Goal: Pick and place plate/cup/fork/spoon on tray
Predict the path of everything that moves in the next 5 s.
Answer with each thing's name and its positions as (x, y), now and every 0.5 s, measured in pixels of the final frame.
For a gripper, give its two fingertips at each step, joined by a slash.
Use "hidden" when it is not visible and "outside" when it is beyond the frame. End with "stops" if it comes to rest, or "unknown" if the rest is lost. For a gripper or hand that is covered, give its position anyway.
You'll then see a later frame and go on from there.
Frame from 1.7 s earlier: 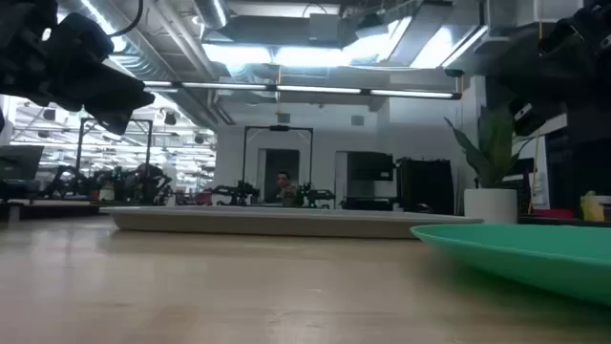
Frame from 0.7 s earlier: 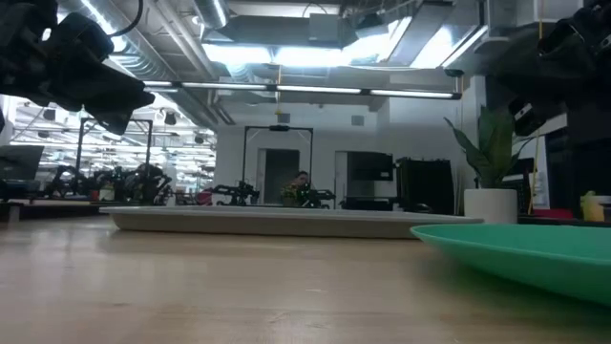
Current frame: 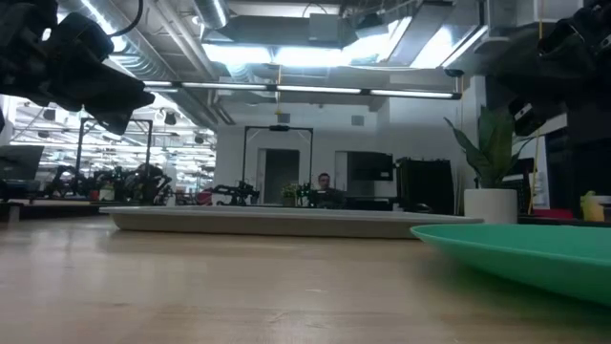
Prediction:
robot's left gripper: (152, 100)/(143, 91) (150, 100)/(141, 91) (164, 78)/(158, 68) (168, 50)/(164, 38) outside outside (24, 21)/outside outside outside outside outside
robot's right gripper: (496, 80)/(491, 85) (494, 79)/(490, 84) (484, 83)/(481, 87) (481, 84)/(478, 88) (473, 81)/(471, 85) (473, 90)/(471, 93) stops

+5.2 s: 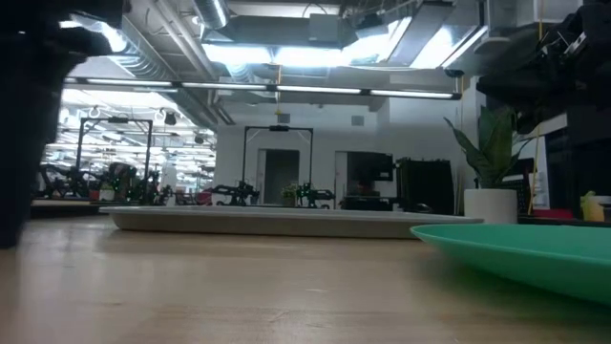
dark cup: (6, 183) (95, 149) (185, 114) (248, 111) (232, 162) (225, 180) stops
robot's left gripper: (58, 147)/(41, 151) (63, 152)/(61, 152) (178, 54)/(178, 54) (257, 100)/(257, 100) (224, 151)/(224, 151) (215, 169)/(216, 169) stops
robot's right gripper: (474, 89)/(472, 92) (474, 89)/(472, 93) (474, 89)/(472, 93) (476, 87)/(474, 91) (481, 85)/(478, 89) stops

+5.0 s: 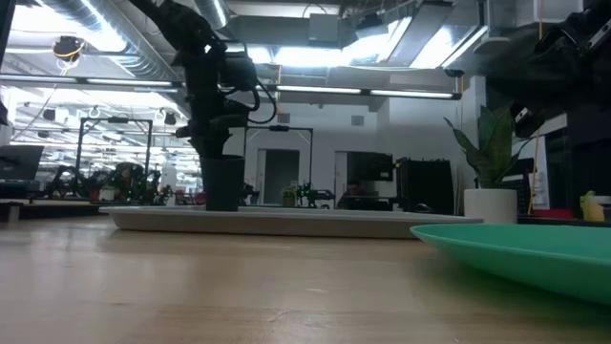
robot's left gripper: (215, 169)/(216, 169) (211, 170)/(215, 170) (211, 169)/(217, 170) (222, 143)/(227, 142) (247, 141)/(251, 136) (240, 163)/(244, 161) (234, 164)/(239, 163) (240, 78)/(240, 66) (176, 77)/(174, 66) (177, 85)/(173, 75) (165, 95)/(157, 85)

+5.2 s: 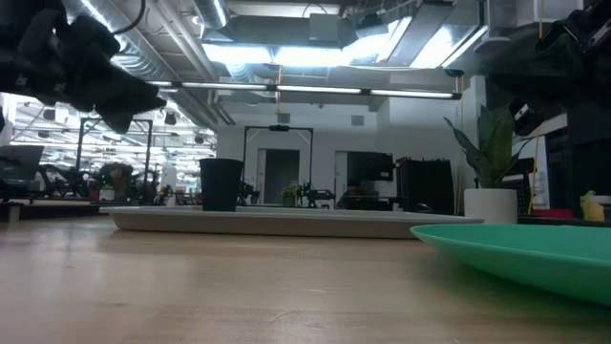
robot's left gripper: (165, 102)/(158, 93) (161, 117)/(154, 110) stops
robot's right gripper: (487, 79)/(483, 84) (487, 83)/(484, 88) (487, 67)/(484, 73) outside (465, 65)/(465, 69) (525, 168)/(528, 168) (504, 169)/(507, 169) (495, 166)/(498, 167) (500, 183)/(507, 184) stops

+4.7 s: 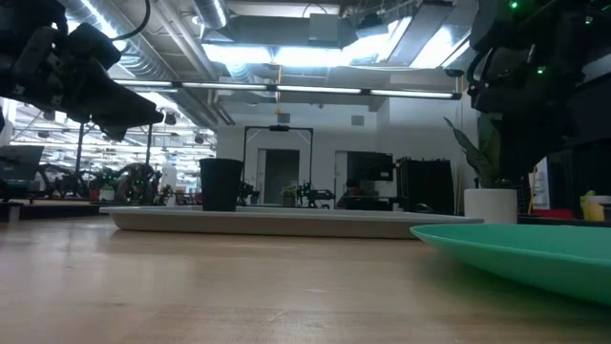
robot's right gripper: (494, 184)/(505, 186) (512, 207)/(524, 207) (513, 218)/(527, 217) (515, 235)/(527, 232) (515, 238)/(524, 236) (510, 234)/(517, 234) (443, 183)/(448, 186) (400, 208)/(407, 213) (405, 212)/(412, 217) (404, 211)/(412, 217) (413, 217)/(421, 222)

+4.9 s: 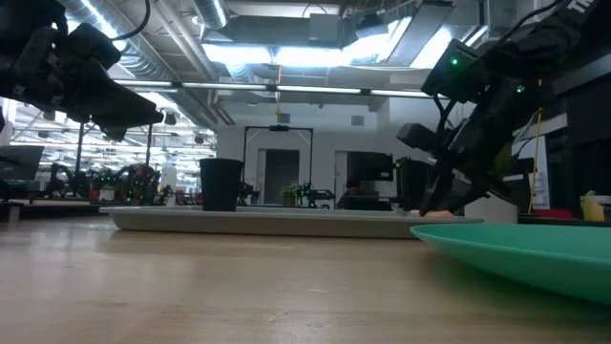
dark gray utensil: hidden hidden hidden hidden hidden hidden hidden hidden (442, 187) (400, 191) (399, 199)
robot's right gripper: (413, 217)/(421, 222) (417, 220)/(425, 225) (412, 216)/(424, 223) (395, 189)/(411, 202) (467, 189)/(482, 198) (502, 229)/(512, 230) (503, 247)/(514, 246) (511, 234)/(511, 234) (423, 171)/(423, 171) (385, 196)/(386, 196) (389, 195)/(390, 195)

